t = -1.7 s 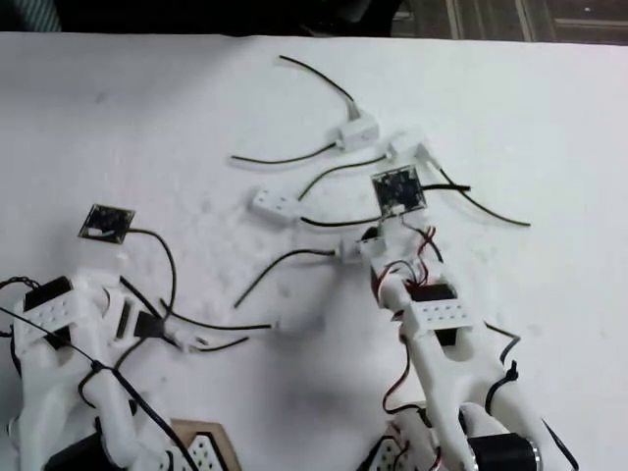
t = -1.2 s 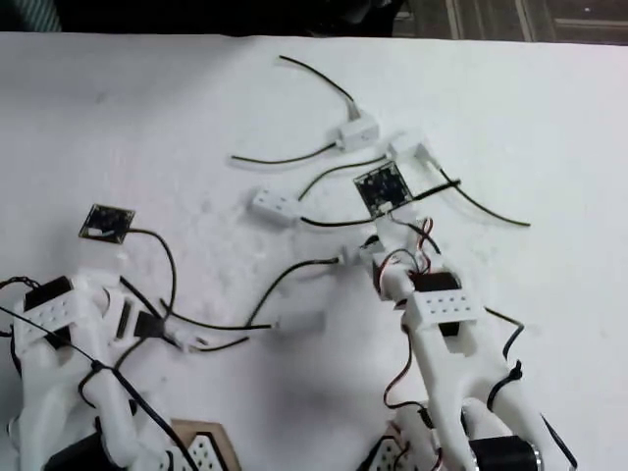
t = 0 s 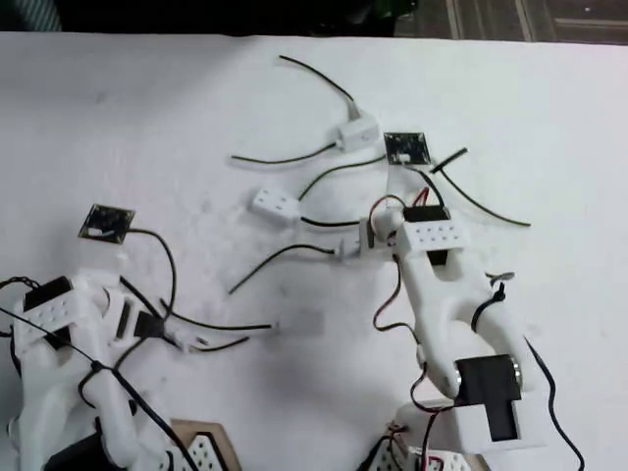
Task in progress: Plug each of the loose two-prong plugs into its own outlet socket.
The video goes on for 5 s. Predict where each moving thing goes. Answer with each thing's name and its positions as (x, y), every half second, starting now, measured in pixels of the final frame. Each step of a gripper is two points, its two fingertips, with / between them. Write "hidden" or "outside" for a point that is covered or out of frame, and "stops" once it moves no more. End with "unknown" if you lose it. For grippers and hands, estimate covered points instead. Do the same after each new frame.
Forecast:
white outlet socket with black cord: (361, 248) (377, 215) (392, 182) (395, 174) (383, 192) stops
white plug with black cord: (388, 228) (404, 195) (421, 162) (421, 158) (406, 181) stops
left gripper: (165, 328)/(161, 320) (165, 328)/(161, 320) (165, 328)/(161, 320) (165, 328)/(161, 320) (161, 321)/(157, 313) (181, 282)/(176, 274) (234, 239)/(226, 229) (274, 243)/(263, 227) (286, 238)/(276, 216) (279, 227)/(274, 200) (271, 231)/(266, 201)
right gripper: (372, 239)/(391, 237) (386, 207)/(405, 205) (401, 175)/(419, 173) (408, 166)/(429, 165) (407, 196)/(433, 194) (406, 228)/(432, 226) (405, 247)/(430, 246) (411, 248)/(436, 247) stops

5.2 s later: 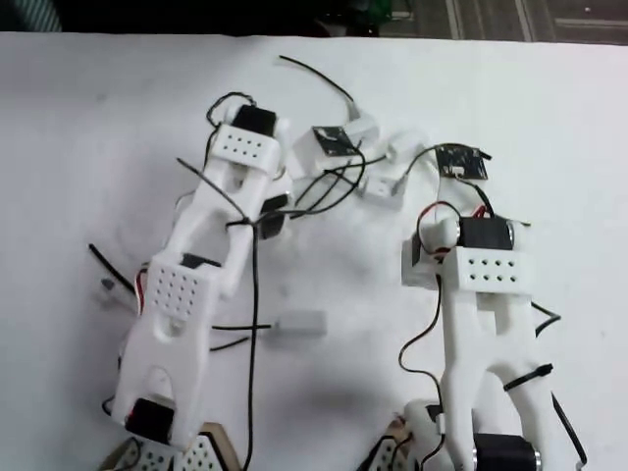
white outlet socket with black cord: (267, 221) (262, 233) (255, 249) (249, 266) stops
left gripper: (268, 236)/(261, 206) (261, 252)/(256, 219) (254, 270)/(250, 235) (253, 283)/(243, 250) (247, 271)/(223, 247) (172, 271)/(153, 255) (122, 288)/(104, 275) (78, 310)/(62, 298) (46, 331)/(31, 319) (53, 336)/(38, 324) (54, 337)/(39, 325)
right gripper: (414, 248)/(439, 247) (414, 248)/(439, 247) (414, 248)/(439, 247) (414, 248)/(439, 247) (411, 250)/(436, 248) (396, 256)/(421, 253) (336, 286)/(356, 277) (263, 323)/(279, 305) (195, 353)/(208, 329) (176, 347)/(189, 326) (175, 341)/(184, 328)

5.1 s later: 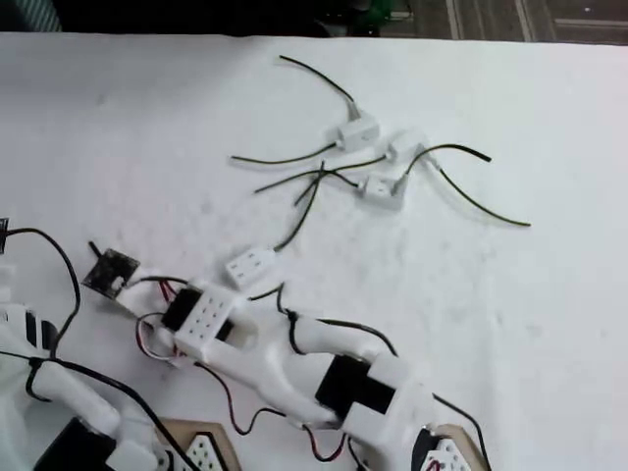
white plug with black cord: (180, 334) (243, 282) (326, 293) (391, 304) (385, 310) (376, 304) (373, 304) (374, 305) (374, 305) (373, 288) (371, 275)
left gripper: (54, 337)/(39, 325) (57, 334)/(42, 322) (111, 329)/(95, 321) (156, 327)/(138, 322) (162, 333)/(143, 328) stops
right gripper: (176, 339)/(184, 329) (238, 288)/(249, 278) (320, 300)/(332, 291) (386, 311)/(398, 303) (385, 319)/(397, 309) (379, 321)/(391, 310) (378, 330)/(389, 315) (381, 330)/(391, 315) (381, 329)/(391, 314) (374, 305)/(386, 293) (369, 288)/(381, 278)

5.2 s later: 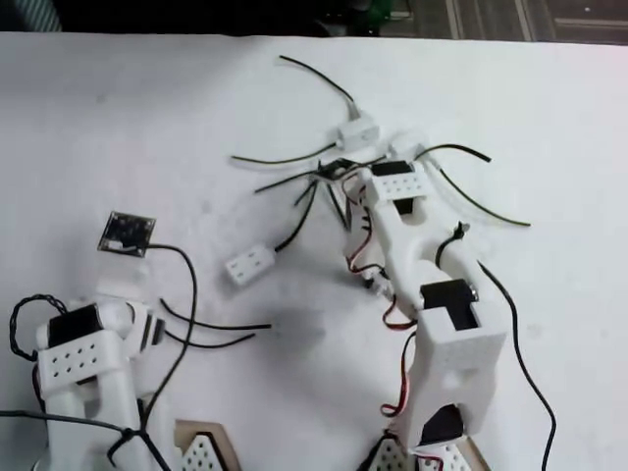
white plug with black cord: (371, 274) (375, 264) (372, 263) (373, 261) (376, 258) (374, 257) (368, 257) (363, 256) (329, 243) (290, 237) (258, 264)
right gripper: (368, 287)/(381, 277) (372, 272)/(384, 264) (370, 278)/(382, 268) (373, 281)/(385, 269) (379, 281)/(390, 269) (376, 279)/(388, 268) (369, 277)/(381, 265) (362, 274)/(374, 263) (325, 254)/(338, 245) (281, 237)/(295, 231) (239, 250)/(258, 246)

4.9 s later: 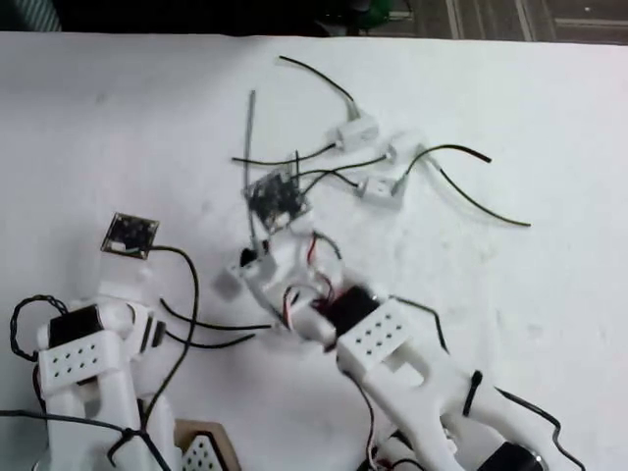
white outlet socket with black cord: (246, 264) (250, 263) (250, 263) (253, 262) (253, 262) (253, 262) (253, 262) (258, 265) (265, 270) (273, 276) (275, 278)
white plug with black cord: (264, 263) (235, 267) (233, 269) (236, 258) (234, 259) (234, 259) (234, 259) (235, 263) (237, 266) (247, 272) (252, 287)
left gripper: (163, 336)/(144, 331) (163, 336)/(144, 331) (163, 336)/(144, 331) (163, 336)/(144, 331) (163, 336)/(144, 331) (163, 336)/(144, 331) (163, 336)/(144, 331) (163, 336)/(144, 331) (163, 336)/(144, 331) (156, 307)/(137, 303) (203, 290)/(186, 280)
right gripper: (245, 249)/(264, 246) (215, 255)/(235, 247) (213, 257)/(234, 249) (217, 247)/(237, 240) (216, 249)/(236, 241) (215, 249)/(235, 241) (215, 249)/(235, 241) (218, 255)/(237, 247) (222, 260)/(241, 252) (231, 266)/(250, 259) (233, 277)/(253, 268)

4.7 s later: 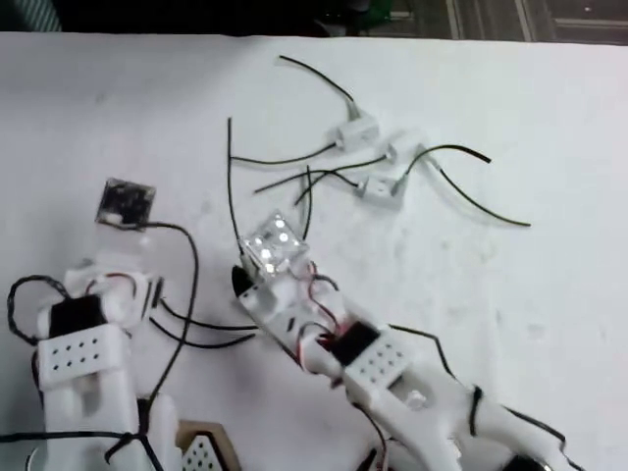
white plug with black cord: (252, 274) (251, 296) (258, 292) (254, 297) (250, 302) (247, 304) (250, 294) (253, 283) (255, 279) (257, 283) (256, 285)
left gripper: (161, 291)/(142, 287) (231, 288)/(215, 276) (243, 293)/(228, 278) (245, 285)/(231, 277) (247, 276)/(235, 276) (243, 270)/(231, 276) (215, 276)/(201, 279) (187, 283)/(170, 283) (171, 287)/(152, 286) stops
right gripper: (234, 265)/(254, 259) (232, 286)/(252, 275) (240, 286)/(261, 274) (236, 294)/(257, 282) (232, 303)/(253, 291) (229, 307)/(250, 295) (232, 295)/(252, 285) (235, 282)/(255, 274) (239, 278)/(258, 271) (243, 285)/(261, 276) (244, 288)/(262, 278)

